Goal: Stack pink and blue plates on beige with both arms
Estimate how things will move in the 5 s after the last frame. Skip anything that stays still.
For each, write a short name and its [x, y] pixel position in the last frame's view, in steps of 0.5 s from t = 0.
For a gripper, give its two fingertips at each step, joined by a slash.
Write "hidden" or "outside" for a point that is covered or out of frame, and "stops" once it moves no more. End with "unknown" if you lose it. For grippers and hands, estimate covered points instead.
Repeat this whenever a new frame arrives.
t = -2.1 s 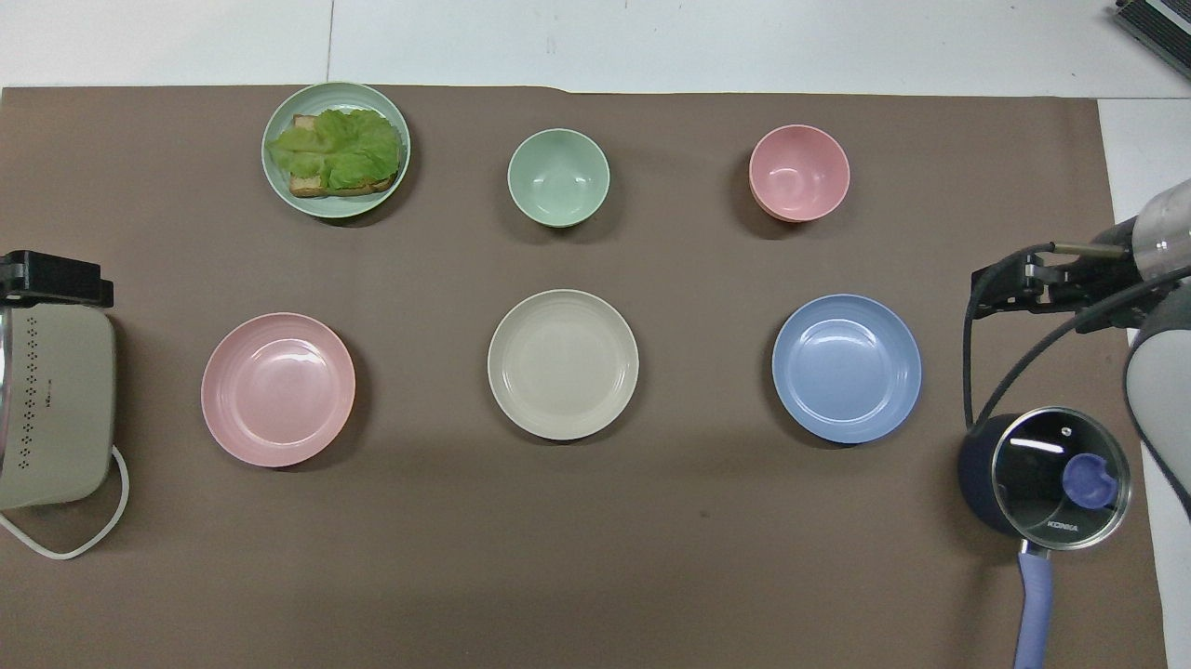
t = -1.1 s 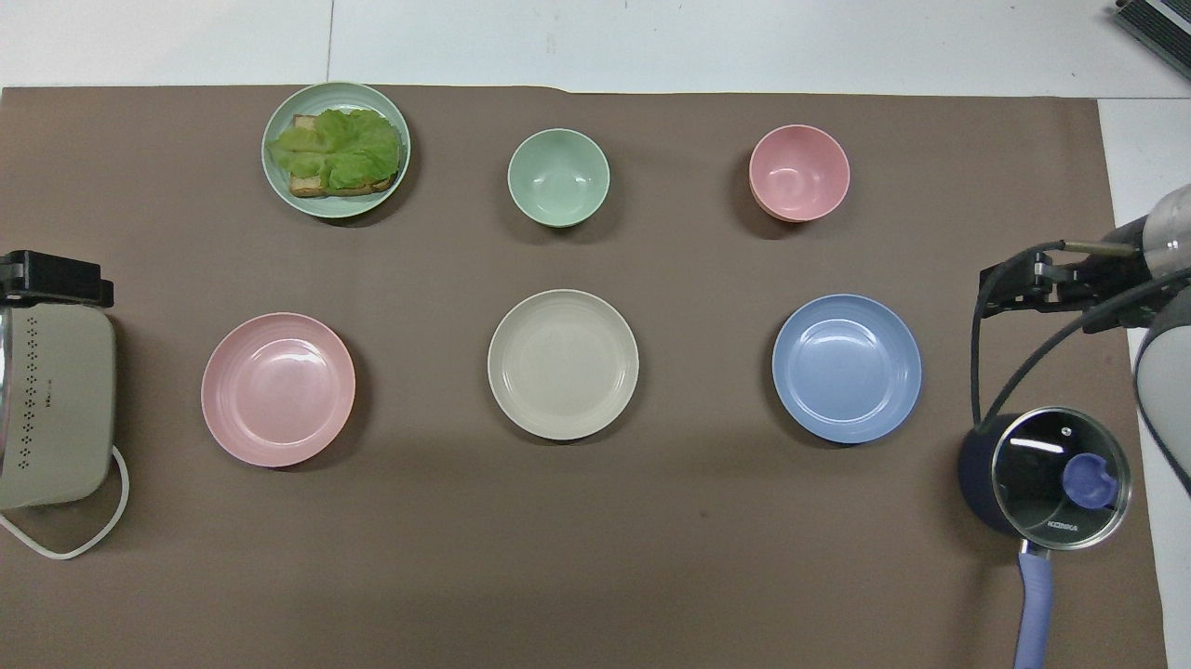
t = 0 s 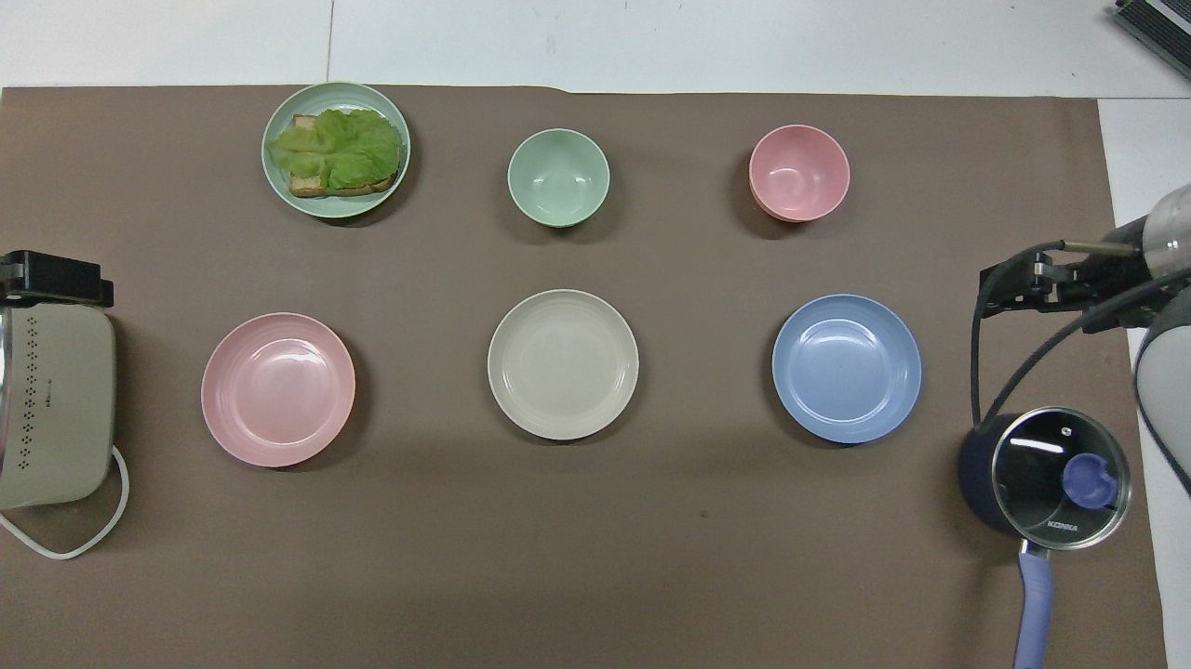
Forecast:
robot's left gripper: [97, 292]/outside [97, 292]/outside [97, 292]/outside [97, 292]/outside [97, 292]/outside [97, 292]/outside [97, 292]/outside [98, 294]/outside [160, 348]/[75, 362] [249, 368]/[182, 380] [255, 382]/[189, 393]

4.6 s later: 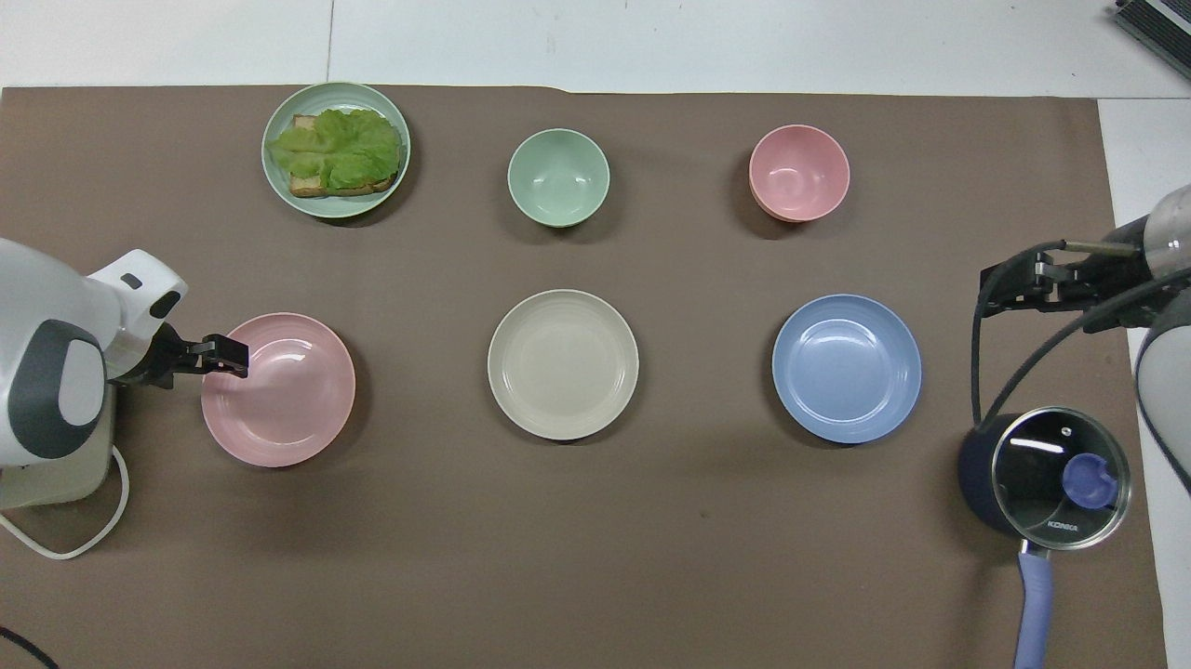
pink plate: [277, 388] [277, 388] [286, 387] [280, 390] [338, 377] [468, 371] [543, 366] [558, 364] stops
robot's left gripper: [254, 374]/[188, 385] [253, 383]/[192, 394] [226, 391]/[211, 394] [199, 399]/[195, 399] [245, 389]/[241, 390] [448, 390]/[444, 391] [495, 384]/[480, 389] [460, 359]/[395, 382] [303, 319]/[224, 337] [162, 285]/[65, 293] [133, 279]/[27, 287]
robot's right gripper: [1089, 319]/[988, 305] [1089, 319]/[988, 305] [1089, 313]/[988, 299] [1089, 313]/[988, 299] [1089, 313]/[989, 299] [1096, 313]/[995, 299] [1104, 311]/[1003, 296] [1122, 295]/[1023, 277] [1034, 288]/[954, 277] [966, 297]/[902, 289] [947, 332]/[899, 328]

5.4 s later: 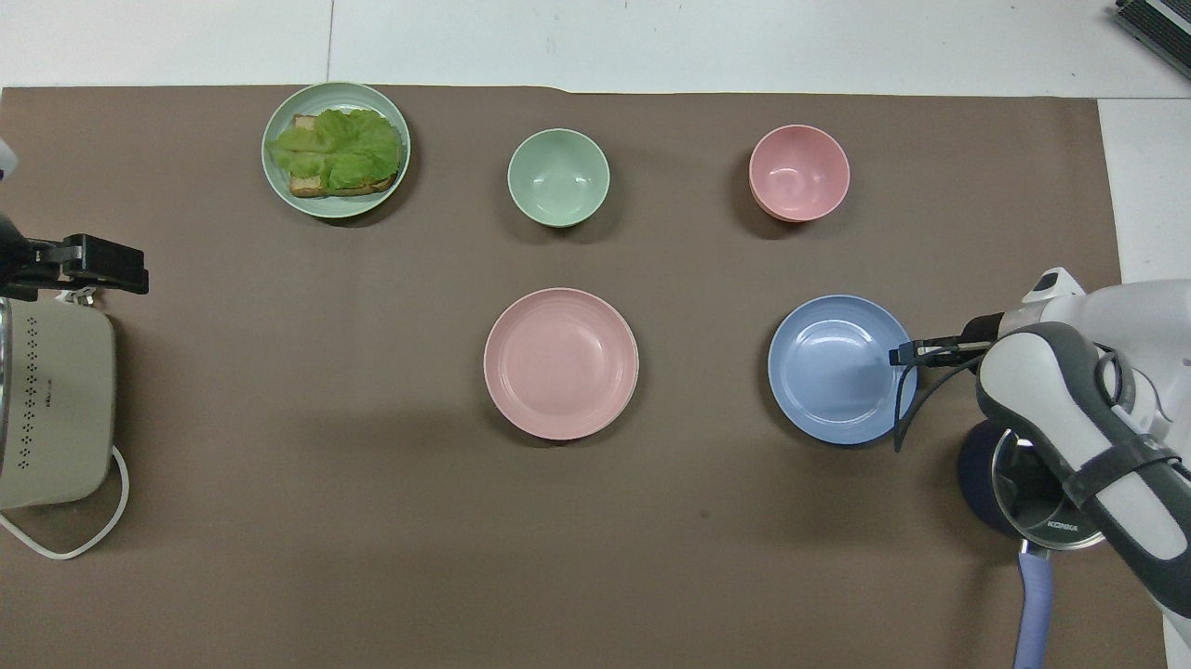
blue plate: [843, 370] [832, 364] [818, 330] [691, 299] [594, 319] [557, 354] stops
robot's right gripper: [921, 353]/[899, 354] [912, 351]/[910, 351] [836, 299]/[834, 299] [692, 315]/[690, 315] [657, 342]/[655, 342] [642, 356]/[640, 356] [653, 358]/[647, 358] [670, 357]/[626, 351] [800, 311]/[738, 293] [990, 299]/[910, 277] [1115, 308]/[1012, 290]

